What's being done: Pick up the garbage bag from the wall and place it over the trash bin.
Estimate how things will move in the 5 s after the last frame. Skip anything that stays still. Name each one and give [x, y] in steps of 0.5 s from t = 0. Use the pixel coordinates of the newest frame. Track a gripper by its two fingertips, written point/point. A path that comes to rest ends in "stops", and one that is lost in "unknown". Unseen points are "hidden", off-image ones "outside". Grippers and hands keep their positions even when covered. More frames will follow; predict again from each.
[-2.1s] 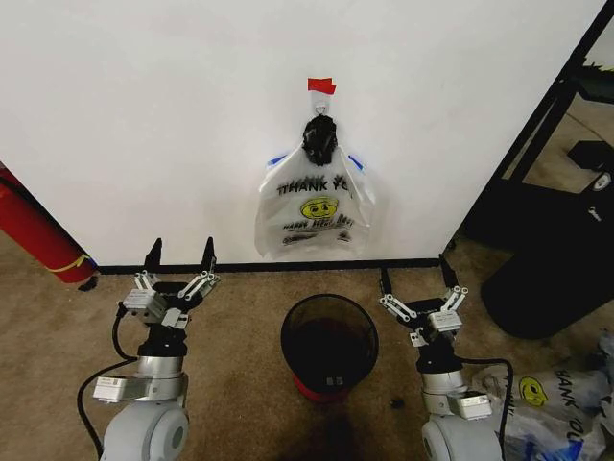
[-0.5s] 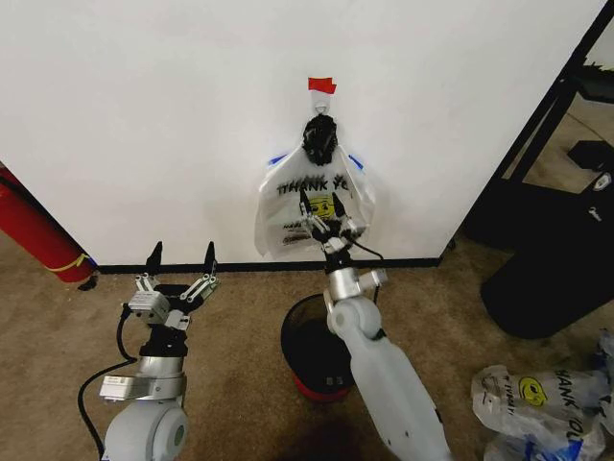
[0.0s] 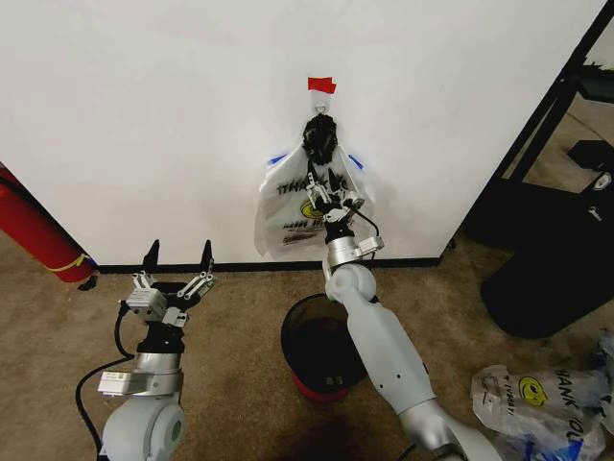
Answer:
robot's right gripper: [328, 170]/[311, 164] [326, 163]/[314, 159] [325, 160]/[316, 157] [322, 159]/[322, 158] [312, 165]/[310, 165] [314, 165]/[293, 171] [315, 163]/[291, 175] [323, 160]/[309, 165] [323, 160]/[321, 161] [327, 166]/[326, 166] [327, 214]/[327, 214]

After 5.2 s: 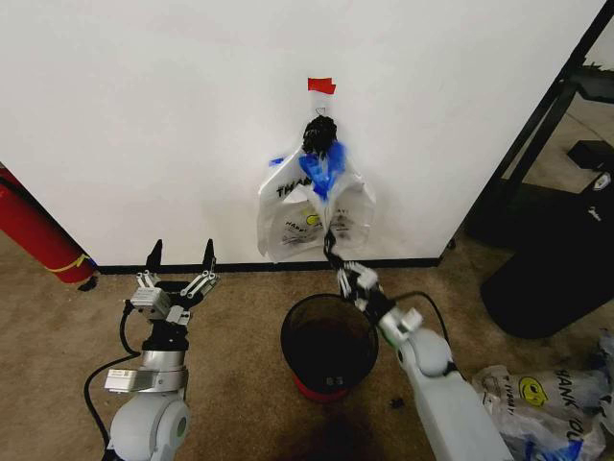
translucent plastic bag with blue handles: [320, 200] [326, 215] [331, 225] [333, 219] [331, 220] [328, 220] [323, 218] [319, 217] stops
robot's left gripper: [161, 242]/[208, 241] [159, 239]/[206, 238] [155, 238]/[203, 236] [196, 238]/[241, 247] [240, 232]/[279, 264] [249, 232]/[286, 265] [245, 226]/[284, 257] [250, 229]/[288, 260] [242, 226]/[280, 255] stops
robot's right gripper: [326, 249]/[326, 249] [341, 316]/[341, 316] [350, 352]/[350, 352] [359, 292]/[354, 297] [348, 313]/[337, 346] [356, 316]/[351, 370] [365, 327]/[361, 377] [370, 239]/[347, 270] [338, 220]/[324, 250] [340, 224]/[335, 236] [337, 233]/[337, 233]

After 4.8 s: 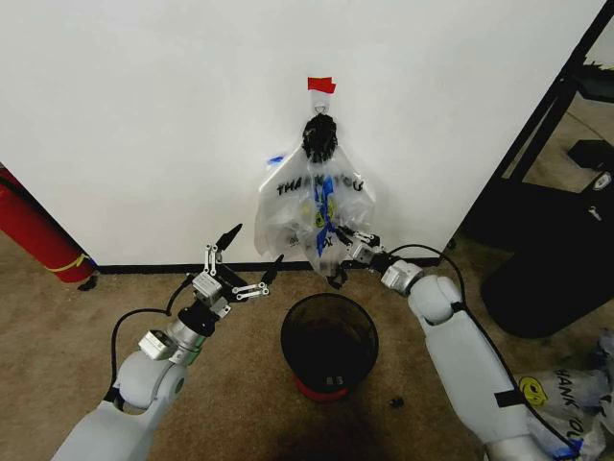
translucent plastic bag with blue handles: [320, 212] [321, 213] [323, 212] [325, 212] [326, 211] [326, 209] [327, 215] [330, 228] [321, 265] [330, 256] [332, 248]
robot's left gripper: [241, 228]/[279, 256] [255, 228]/[293, 256] [315, 218]/[346, 248] [319, 217]/[333, 234] [325, 221]/[339, 240] [319, 224]/[321, 227] [302, 217]/[302, 217] [275, 236]/[275, 236] [250, 249]/[251, 249] [256, 210]/[256, 210] [251, 210]/[251, 210]
robot's right gripper: [340, 231]/[338, 234] [348, 229]/[348, 229] [360, 227]/[360, 227] [363, 231]/[363, 231] [359, 230]/[359, 230] [362, 226]/[362, 226] [374, 233]/[373, 233] [383, 267]/[383, 267] [384, 309]/[384, 309] [414, 267]/[413, 268] [408, 267]/[407, 267]

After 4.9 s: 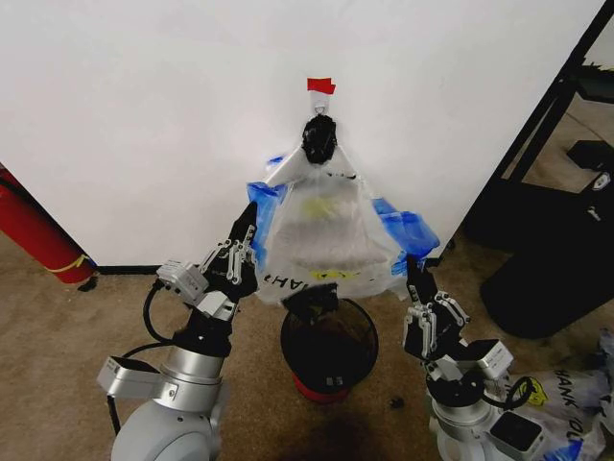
translucent plastic bag with blue handles: [332, 245] [325, 264] [312, 287] [323, 281] [320, 290] [315, 315] [316, 333] [319, 345] [322, 356] [323, 352] [323, 347]
robot's left gripper: [252, 208]/[252, 208] [247, 227]/[247, 227] [249, 238]/[249, 238] [260, 235]/[260, 235] [258, 257]/[258, 257] [257, 286]/[258, 286] [248, 321]/[248, 321] [246, 348]/[246, 348] [251, 355]/[251, 355] stops
robot's right gripper: [411, 264]/[411, 264] [394, 281]/[394, 281] [364, 293]/[364, 293] [391, 278]/[391, 278] [376, 292]/[376, 292] [357, 330]/[357, 330] [370, 384]/[370, 384] [381, 400]/[381, 401] [386, 388]/[386, 389] [376, 388]/[376, 388] [387, 366]/[387, 366]

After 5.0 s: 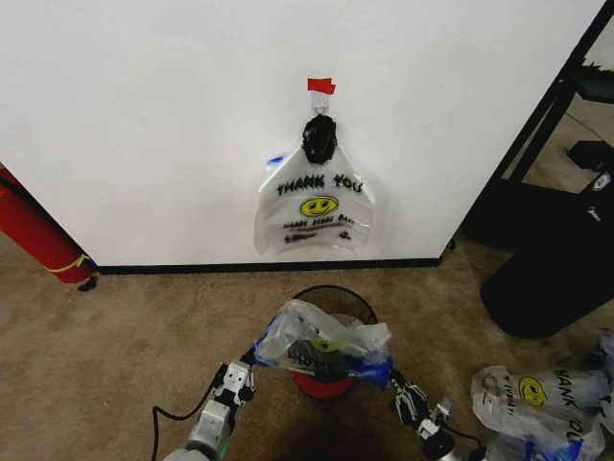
translucent plastic bag with blue handles: [323, 347] [320, 356] [321, 363] [321, 364] [321, 364] [321, 364] [321, 364] [318, 361] [337, 362] [325, 326] [333, 316]
black mesh trash bin with red base: [329, 340] [329, 344] [329, 345] [329, 345] [329, 345] [329, 345] [329, 345] [327, 343] [332, 339] [306, 313] [311, 309]
robot's left gripper: [251, 354]/[251, 354] [239, 364]/[249, 369] [249, 364]/[279, 387] [271, 318]/[309, 350] [281, 253]/[314, 278] [332, 264]/[356, 291] [332, 279]/[345, 309] [325, 287]/[334, 304] [320, 299]/[322, 302] [271, 281]/[272, 281] [271, 296]/[272, 296]
robot's right gripper: [387, 366]/[387, 366] [390, 367]/[385, 373] [420, 374]/[410, 414] [434, 332]/[417, 380] [466, 263]/[424, 277] [463, 267]/[419, 281] [474, 278]/[426, 294] [469, 278]/[421, 294] [468, 279]/[420, 296] [455, 285]/[409, 303] [446, 290]/[402, 308]

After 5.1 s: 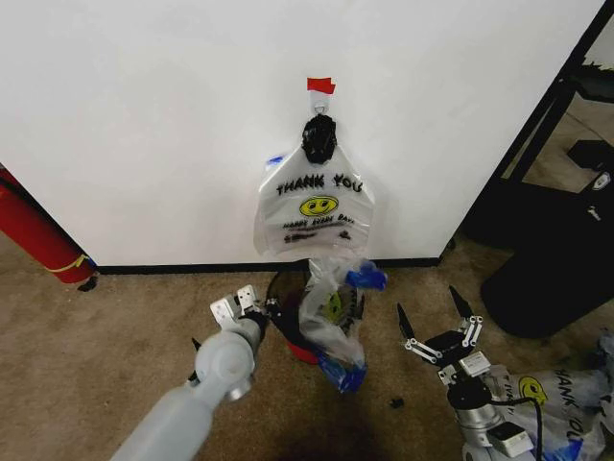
translucent plastic bag with blue handles: [337, 316] [335, 319] [333, 322] [331, 323] [328, 323] [326, 324] [325, 322] [324, 319] [326, 319] [330, 320] [331, 322]
black mesh trash bin with red base: [314, 310] [310, 312] [307, 314] [306, 315] [305, 315] [305, 315] [306, 315] [305, 315] [305, 318] [307, 324] [321, 319]
robot's left gripper: [275, 298]/[276, 297] [265, 289]/[273, 288] [325, 281]/[343, 312] [336, 286]/[348, 320] [330, 282]/[337, 301] [317, 285]/[317, 285] [305, 271]/[305, 271] [303, 273]/[303, 273] [295, 274]/[295, 274] [295, 277]/[295, 277] [283, 276]/[284, 276]
robot's right gripper: [447, 290]/[402, 308] [447, 292]/[403, 310] [442, 295]/[400, 312] [435, 298]/[392, 313] [434, 303]/[392, 318] [429, 304]/[387, 319] [385, 309]/[353, 323] [357, 303]/[335, 304] [338, 299]/[328, 297] [341, 302]/[341, 302] [361, 301]/[361, 301]

